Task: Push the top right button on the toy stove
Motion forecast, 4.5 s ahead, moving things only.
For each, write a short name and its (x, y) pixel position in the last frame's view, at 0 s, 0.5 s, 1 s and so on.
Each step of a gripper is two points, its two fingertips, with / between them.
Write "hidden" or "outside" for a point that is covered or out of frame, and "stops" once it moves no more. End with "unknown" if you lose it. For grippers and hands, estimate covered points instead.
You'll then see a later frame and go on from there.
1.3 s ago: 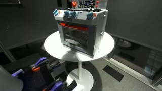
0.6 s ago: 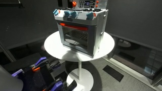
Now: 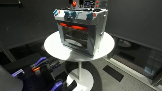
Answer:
black two-finger gripper: (71, 4)/(81, 4) outside outside (94, 1)/(103, 2) (96, 2)/(105, 3) (97, 3)/(105, 3) (96, 3)/(105, 3) outside outside outside

